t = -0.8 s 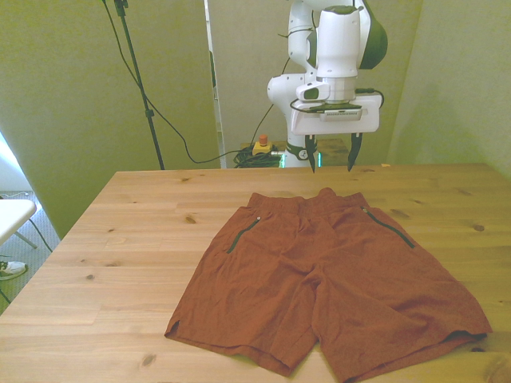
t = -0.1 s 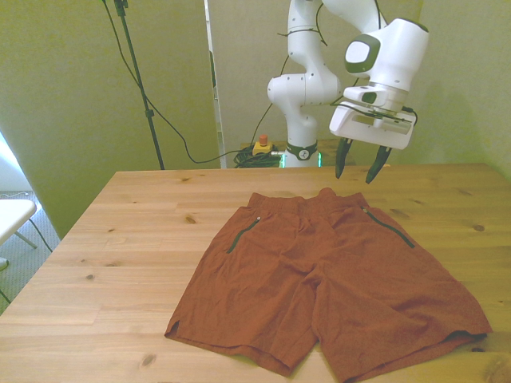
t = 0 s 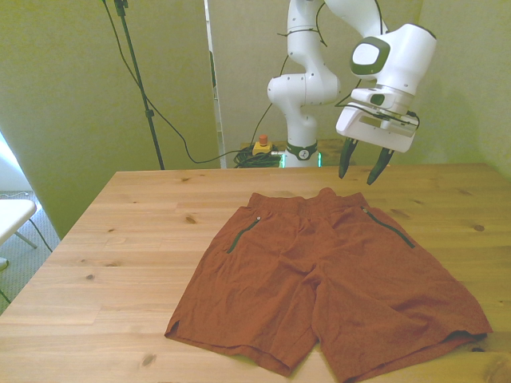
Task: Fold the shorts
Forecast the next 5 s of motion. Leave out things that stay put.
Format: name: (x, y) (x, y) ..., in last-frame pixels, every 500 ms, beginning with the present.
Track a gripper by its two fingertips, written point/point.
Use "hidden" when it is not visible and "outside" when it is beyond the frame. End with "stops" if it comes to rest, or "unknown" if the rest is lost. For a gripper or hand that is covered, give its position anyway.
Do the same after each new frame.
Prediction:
rust-orange shorts: (323, 284) (323, 284) (323, 284) (323, 284) (323, 284) (323, 282) (321, 277) (320, 272) (306, 273) (296, 278) (296, 283)
gripper: (343, 175)/(368, 181) (344, 184)/(365, 190) (343, 193)/(365, 199) (344, 196)/(360, 200) (346, 198)/(354, 201) (355, 195)/(356, 195) (360, 173)/(360, 173) (330, 159)/(330, 159) (286, 174)/(286, 174) (270, 199)/(270, 199) (265, 201)/(274, 203)

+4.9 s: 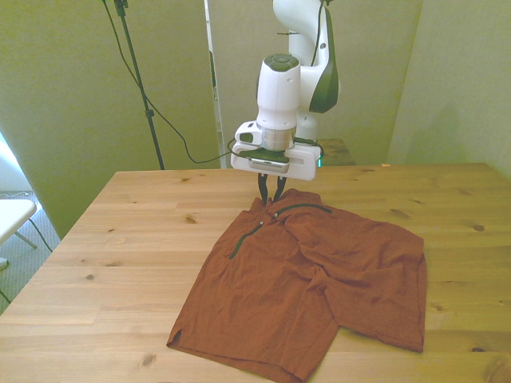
rust-orange shorts: (295, 282) (296, 283) (296, 284) (296, 284) (296, 284) (296, 284) (296, 284) (296, 284) (298, 285) (290, 286) (277, 288)
gripper: (268, 202)/(273, 203) (254, 172)/(271, 178) (345, 198)/(366, 206) (391, 218)/(402, 224) (394, 237)/(407, 241) (394, 237)/(409, 242) (399, 240)/(408, 242) (400, 242)/(403, 243) (401, 246)/(401, 246) (383, 255)/(383, 255) (269, 250)/(269, 250)

